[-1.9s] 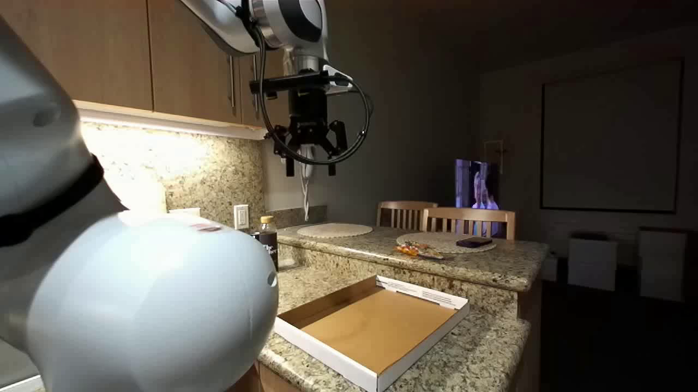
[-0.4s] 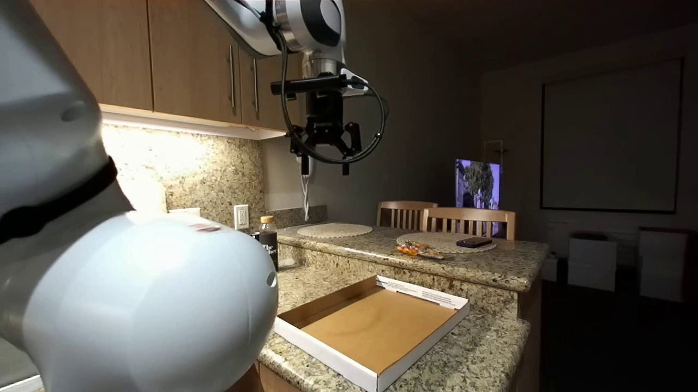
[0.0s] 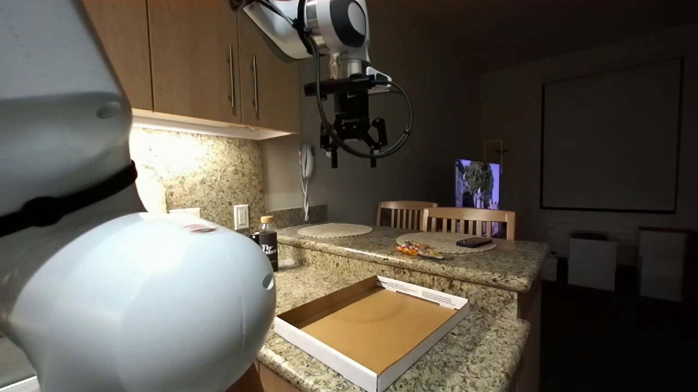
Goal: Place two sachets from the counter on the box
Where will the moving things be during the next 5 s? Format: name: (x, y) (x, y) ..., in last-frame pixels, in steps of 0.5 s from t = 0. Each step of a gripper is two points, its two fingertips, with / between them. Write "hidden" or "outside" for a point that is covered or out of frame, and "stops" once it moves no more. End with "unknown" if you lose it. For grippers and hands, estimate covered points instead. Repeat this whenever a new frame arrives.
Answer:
gripper: (372, 168)/(337, 169) (388, 167)/(355, 170) (387, 167)/(354, 170) (383, 177)/(352, 178) (401, 187)/(374, 187) (421, 215)/(396, 213) (420, 216)/(395, 215) (421, 236)/(396, 234) (425, 247)/(400, 247) (436, 254)/(417, 257) (431, 257)/(425, 258)

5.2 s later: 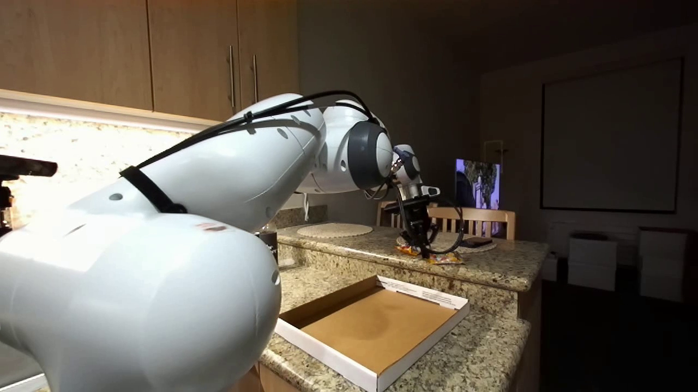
orange candy sachet: (444, 258) (445, 256) (445, 256) (445, 256) (445, 256) (448, 257) (450, 257) (453, 258) (458, 261) (454, 258) (438, 246)
gripper: (429, 257)/(427, 258) (429, 250)/(427, 251) (430, 239)/(427, 239) (434, 256)/(418, 258) (452, 244)/(427, 250) (460, 245)/(435, 252) (460, 247)/(435, 255) (454, 255)/(439, 259) (448, 262)/(446, 263) (445, 257)/(444, 257) (433, 222)/(433, 222)

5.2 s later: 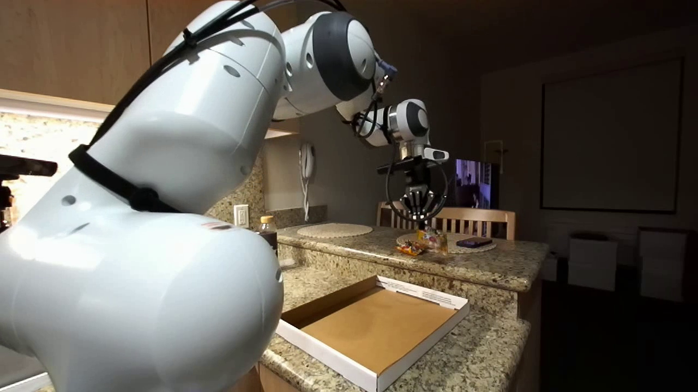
orange candy sachet: (432, 241) (387, 290) (341, 340) stops
gripper: (423, 228)/(423, 228) (374, 264)/(373, 264) (365, 264)/(351, 265) (389, 228)/(366, 228) (400, 230)/(377, 231) (402, 229)/(380, 235) (410, 239)/(388, 244) (412, 240)/(389, 246) (421, 244)/(399, 252) (420, 249)/(407, 254) (409, 255)/(407, 255)

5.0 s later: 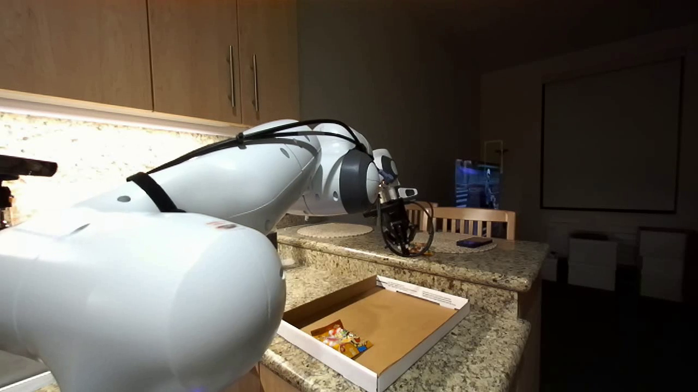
gripper: (409, 255)/(407, 255) (410, 251)/(406, 252) (421, 250)/(406, 254) (429, 235)/(407, 237) (441, 231)/(417, 225) (426, 242)/(404, 228) (406, 253)/(389, 236) (406, 254)/(390, 237) (414, 252)/(400, 235) (427, 255)/(413, 238) (428, 259)/(413, 244)

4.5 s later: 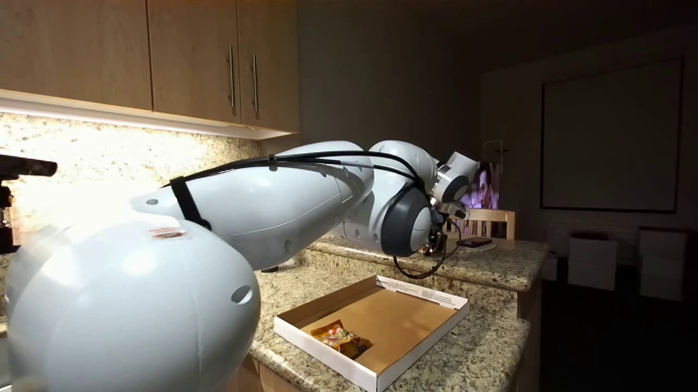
orange candy sachet: (423, 248) (422, 248) (421, 248) (419, 247) (418, 246) hidden hidden hidden hidden hidden (428, 177)
gripper: (427, 256)/(413, 239) (427, 259)/(413, 244) (424, 259)/(412, 247) (419, 256)/(414, 252) (415, 254)/(415, 253) (419, 247)/(419, 247) (412, 258)/(411, 257) (419, 244)/(419, 243) (418, 231)/(418, 230) (423, 207)/(422, 206) (424, 179)/(424, 178)

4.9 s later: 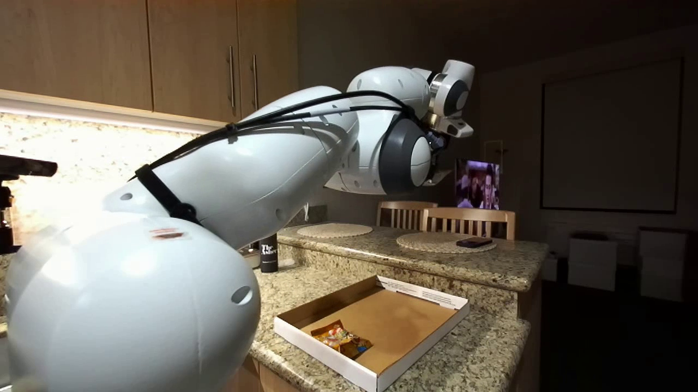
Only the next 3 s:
orange candy sachet: (431, 176) (412, 183) (393, 189) (382, 210) (385, 261) (388, 311) (389, 342)
gripper: (424, 183)/(424, 182) (414, 165)/(414, 165) (384, 150)/(384, 151) (362, 118)/(365, 129) (358, 88)/(365, 117) (360, 78)/(370, 108) (363, 69)/(373, 92)

